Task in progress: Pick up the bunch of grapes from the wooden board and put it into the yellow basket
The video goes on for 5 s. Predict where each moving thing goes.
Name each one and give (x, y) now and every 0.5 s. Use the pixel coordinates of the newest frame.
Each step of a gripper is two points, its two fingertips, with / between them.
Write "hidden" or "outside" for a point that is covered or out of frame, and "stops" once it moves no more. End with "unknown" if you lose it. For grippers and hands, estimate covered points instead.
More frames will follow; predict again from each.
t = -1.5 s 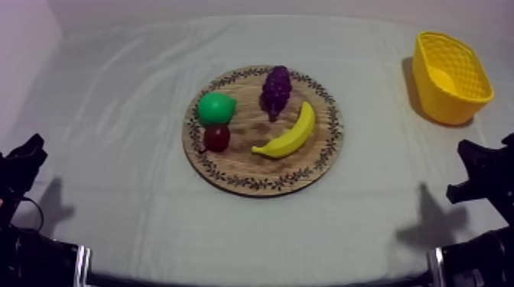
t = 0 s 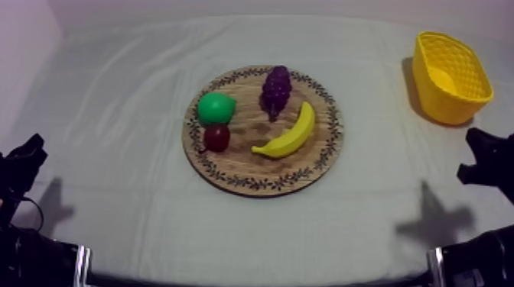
purple bunch of grapes: (276, 91) (276, 91) (276, 91) (276, 91) (276, 91) (276, 91) (276, 91) (276, 91) (300, 62) (401, 2) (451, 24)
robot's right gripper: (479, 140)/(479, 140) (495, 54)/(495, 54) outside outside (295, 20)/(315, 18) (276, 51)/(325, 45) (268, 88)/(311, 79) (271, 90)/(301, 82) (294, 61)/(325, 54) outside (457, 24)/(483, 33)

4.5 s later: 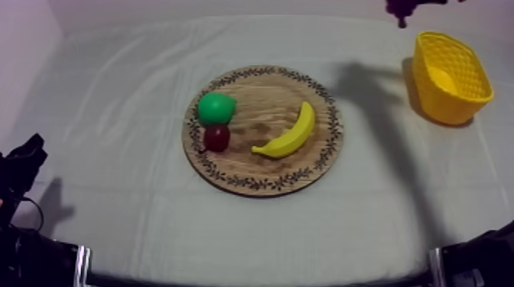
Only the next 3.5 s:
purple bunch of grapes: (401, 2) (451, 24) (453, 56) (442, 80) (440, 83) stops
robot's right gripper: outside (457, 24)/(483, 33) (451, 41)/(485, 53) (463, 35)/(494, 45) (498, 57)/(509, 58) (482, 135)/(483, 135) (471, 148)/(471, 148) unknown

